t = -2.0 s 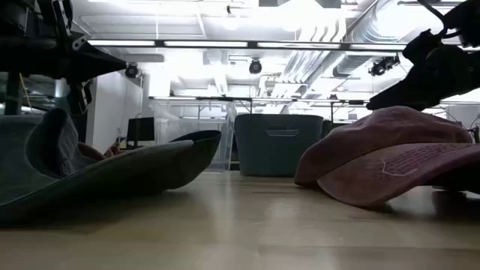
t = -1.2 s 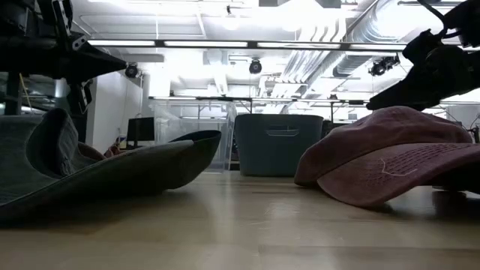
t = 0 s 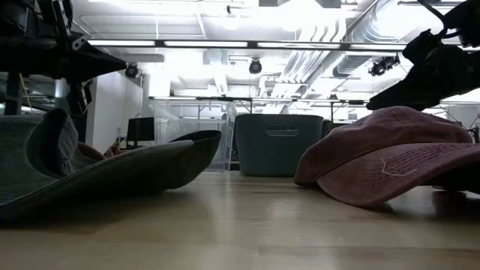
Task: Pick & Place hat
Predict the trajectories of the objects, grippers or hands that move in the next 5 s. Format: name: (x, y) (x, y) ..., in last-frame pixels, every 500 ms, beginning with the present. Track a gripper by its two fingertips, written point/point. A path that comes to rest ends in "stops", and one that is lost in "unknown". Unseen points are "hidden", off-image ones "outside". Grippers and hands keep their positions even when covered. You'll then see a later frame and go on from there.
robot's left gripper: (126, 69)/(126, 69) (127, 66)/(127, 66) (127, 58)/(127, 58) (126, 37)/(126, 37) (127, 38)/(125, 29) (121, 7)/outside (131, 1)/outside (154, 27)/(154, 18) (133, 38)/(132, 39) (100, 67)/(101, 72) (97, 83)/(95, 92)

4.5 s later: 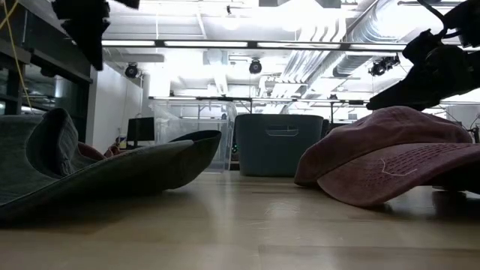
dark red baseball cap: (64, 161) (64, 161) (64, 161) (64, 161) hidden hidden (66, 160) (66, 160) (66, 160) (71, 159) (79, 157)
robot's left gripper: (100, 67)/(101, 72) (97, 83)/(95, 92) (88, 104)/(79, 122) (78, 120)/(73, 146) (67, 132)/(62, 159) (77, 137)/(70, 162) (69, 134)/(64, 155) (64, 140)/(67, 155) (62, 143)/(66, 156) (63, 146)/(65, 152) (60, 149)/(60, 149)

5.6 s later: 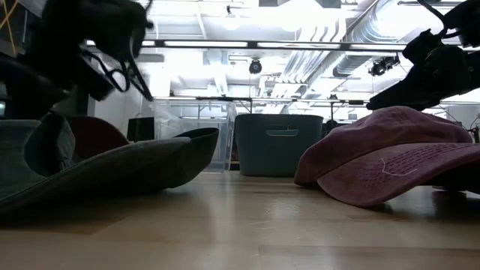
dark red baseball cap: (78, 149) (90, 140) (91, 137) (92, 116) (103, 82) (125, 60) (155, 45) (182, 39) (198, 68) (205, 79) (201, 92)
robot's left gripper: (23, 132)/(23, 132) (44, 132)/(44, 132) (45, 130)/(45, 130) (49, 95)/(49, 95) (74, 54)/(74, 54) (124, 29)/(124, 29) (158, 22)/(158, 22) (163, 25)/(163, 25) (169, 58)/(169, 58) (181, 66)/(181, 66) (177, 74)/(177, 74)

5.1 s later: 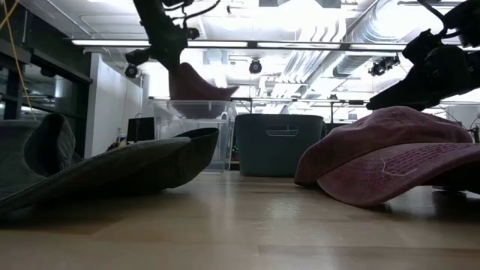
dark red baseball cap: (199, 94) (198, 108) (200, 114) (203, 116) (204, 120) (205, 139) (205, 149) stops
robot's left gripper: (177, 78)/(177, 78) (180, 91)/(180, 91) (182, 98)/(182, 98) (186, 99)/(186, 100) (190, 97)/(181, 103) (186, 93)/(175, 100) (191, 71)/(181, 80) (173, 42)/(167, 47) (128, 20)/(119, 10) (123, 24)/(111, 11) (126, 28)/(116, 15)

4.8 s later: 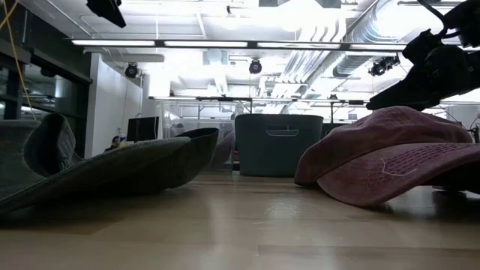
robot's left gripper: (125, 27)/(115, 13) (131, 31)/(122, 18) (139, 41)/(131, 28) (151, 48)/(144, 37) (152, 45)/(150, 30) (147, 21)/outside (138, 4)/outside outside outside stops
robot's right gripper: (372, 102)/(367, 106) (366, 104)/(369, 107) (367, 94)/(367, 105) (385, 82)/(381, 106) (403, 97)/(403, 116) (405, 103)/(405, 119) (407, 99)/(406, 122) (399, 113)/(400, 138) (402, 110)/(402, 146) (402, 97)/(400, 138) (399, 108)/(396, 127)

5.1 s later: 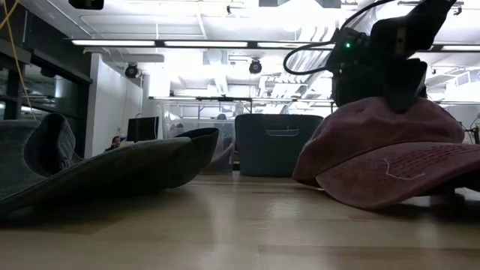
faded red cap with loose thread: (389, 153) (389, 148) (387, 128) (359, 94) (310, 51) (274, 33) (251, 32) (258, 37) (261, 31) (257, 29) (254, 27)
robot's left gripper: outside (132, 3)/outside (135, 6)/outside outside (146, 2)/outside outside (199, 7)/outside (215, 9)/(224, 4) (226, 11)/(238, 15) (237, 18)/(247, 27) (237, 15)/(249, 25)
robot's right gripper: (398, 110)/(396, 125) (398, 109)/(398, 109) (393, 67)/(393, 67) (363, 40)/(363, 40) (294, 18)/(294, 18) (265, 2)/(265, 2) (249, 4)/(249, 4) (253, 12)/(253, 12) (257, 5)/(257, 5) (254, 3)/(254, 3) outside

